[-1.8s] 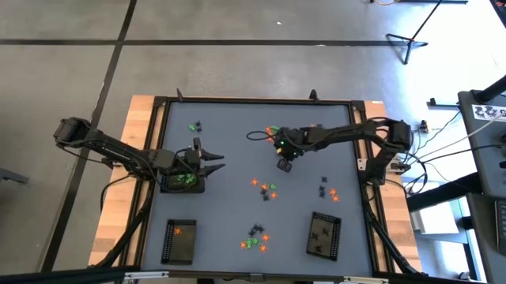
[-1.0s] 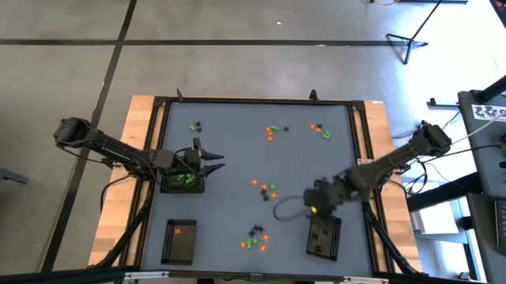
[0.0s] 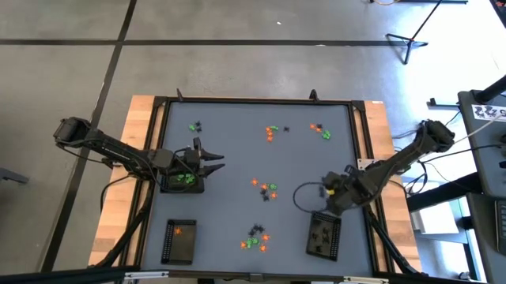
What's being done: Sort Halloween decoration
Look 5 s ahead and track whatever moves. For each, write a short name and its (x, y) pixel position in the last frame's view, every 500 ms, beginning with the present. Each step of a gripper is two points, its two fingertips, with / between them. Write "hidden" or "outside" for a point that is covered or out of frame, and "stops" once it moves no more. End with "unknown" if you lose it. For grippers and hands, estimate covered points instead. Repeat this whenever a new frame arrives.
orange toy spider: hidden hidden hidden (318, 185) (295, 179) (270, 174) (260, 178) (260, 179) (260, 179) (236, 190) (214, 205)
robot's left gripper: (224, 158)/(225, 165) (224, 158)/(225, 165) (224, 157)/(225, 163) (224, 157)/(225, 163) (229, 166)/(230, 172) (254, 172)/(254, 181) (261, 171)/(261, 184) (261, 176)/(261, 181) (261, 180)/(261, 180) (250, 178)/(249, 178) (203, 212)/(203, 212)
robot's right gripper: (333, 194)/(336, 188) (333, 194)/(337, 189) (335, 191)/(335, 191) (327, 187)/(327, 187) (295, 179)/(295, 179) (270, 176)/(270, 176) (263, 179)/(263, 179) (262, 179)/(262, 179) stops

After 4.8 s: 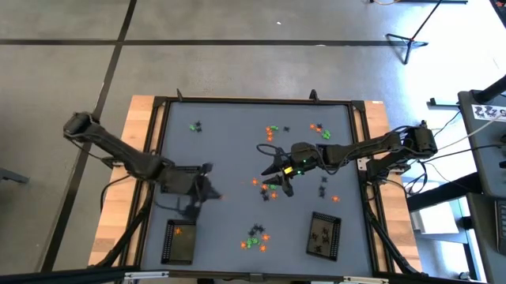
orange toy spider: (222, 197) (202, 218) (187, 237) (188, 243) stops
robot's left gripper: (221, 199)/(221, 199) (190, 225)/(190, 225) (185, 228)/(185, 232) (208, 189)/(209, 193) (220, 192)/(219, 197) (224, 181)/(223, 186) stops
robot's right gripper: (263, 183)/(262, 175) (263, 183)/(262, 175) (263, 183)/(262, 175) (289, 181)/(290, 174) (320, 181)/(323, 174) (337, 198)/(341, 192) (336, 197)/(340, 193) (334, 191)/(335, 191) (330, 190)/(331, 188) (332, 195)/(336, 188) (335, 192)/(335, 191)

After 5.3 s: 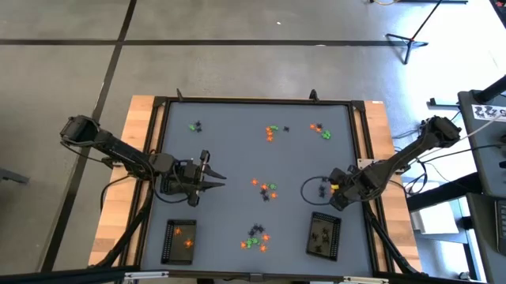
orange toy spider: (333, 192) (310, 179) (288, 167) (269, 157) (265, 156) (263, 157) (261, 158) (242, 171) (206, 204) (188, 230) (188, 231)
robot's left gripper: (226, 180)/(225, 184) (226, 178)/(225, 183) (240, 167)/(240, 175) (261, 153)/(263, 161) (262, 151)/(265, 159) (263, 155)/(264, 158) (264, 160)/(264, 160) (246, 165)/(246, 165) (201, 211)/(201, 211) (181, 235)/(181, 235) (190, 227)/(190, 232)
robot's right gripper: (335, 189)/(335, 189) (322, 181)/(322, 181) (288, 164)/(288, 164) (270, 158)/(270, 158) (267, 158)/(267, 158) (266, 158)/(266, 158) (266, 158)/(266, 158) (267, 161)/(270, 153) (266, 159)/(269, 150) (265, 159)/(269, 150) (263, 170)/(265, 160)

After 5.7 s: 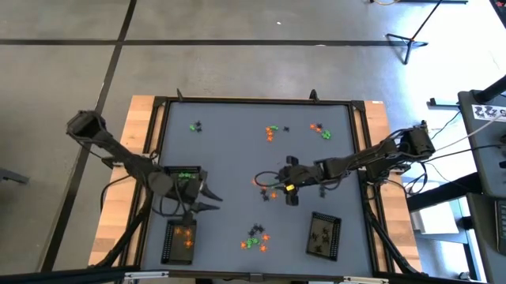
green toy spider: (273, 187) hidden hidden hidden (247, 189) (247, 191) (240, 189) (227, 186) (213, 186) (199, 187) (187, 187)
robot's left gripper: (222, 201)/(220, 208) (227, 183)/(226, 189) (228, 180)/(227, 186) (229, 179)/(229, 185) (239, 186)/(239, 192) (249, 188)/(248, 194) (247, 192)/(247, 193) (225, 183)/(225, 185) (187, 179)/(187, 181) (191, 179)/(192, 185) (210, 186)/(209, 194)
robot's right gripper: (275, 187)/(275, 179) (275, 190)/(275, 182) (275, 186)/(275, 185) (261, 185)/(261, 185) (248, 193)/(248, 191) (249, 193)/(249, 191) (249, 193)/(249, 192) (251, 193)/(251, 187) (253, 189)/(253, 183) (261, 190)/(261, 185) (277, 202)/(276, 196)

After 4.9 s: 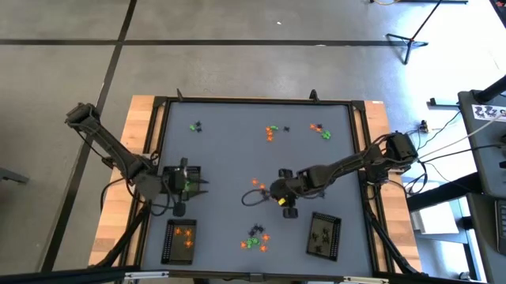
orange toy spider: hidden hidden hidden (266, 199) (249, 198) (245, 199) (241, 199) (226, 203) (194, 227) (181, 239) (180, 243)
robot's left gripper: (209, 184)/(208, 192) (209, 187)/(208, 194) (209, 186)/(208, 194) (215, 185)/(214, 193) (236, 193)/(235, 201) (250, 197)/(248, 206) (248, 200)/(248, 200) (221, 201)/(221, 201) (182, 228)/(182, 228) (184, 230)/(184, 236) (207, 216)/(205, 223)
robot's right gripper: (277, 202)/(276, 196) (277, 200)/(277, 194) (277, 198)/(277, 198) (268, 197)/(268, 197) (249, 200)/(249, 200) (248, 201)/(248, 201) (248, 201)/(248, 201) (251, 202)/(250, 193) (250, 199)/(250, 188) (255, 198)/(254, 188) (270, 197)/(271, 187)

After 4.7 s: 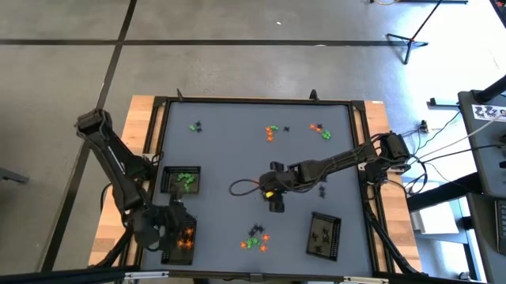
black toy spider: hidden (266, 198) hidden hidden hidden hidden hidden (321, 225) stops
robot's left gripper: (195, 221)/(194, 227) (213, 217)/(210, 224) (221, 201)/(219, 208) (223, 198)/(221, 204) (227, 193)/(226, 200) (229, 192)/(229, 199) (230, 192)/(229, 198) (230, 193)/(229, 200) (229, 193)/(229, 199) (231, 188)/(230, 194) (231, 189)/(230, 195)
robot's right gripper: (265, 196)/(265, 186) (267, 200)/(269, 191) (267, 197)/(267, 193) (270, 195)/(270, 195) (271, 194)/(271, 194) (295, 213)/(295, 213) (323, 229)/(323, 227) (323, 201)/(325, 192) (324, 186)/(327, 180) (326, 184)/(329, 179) (323, 182)/(323, 181)

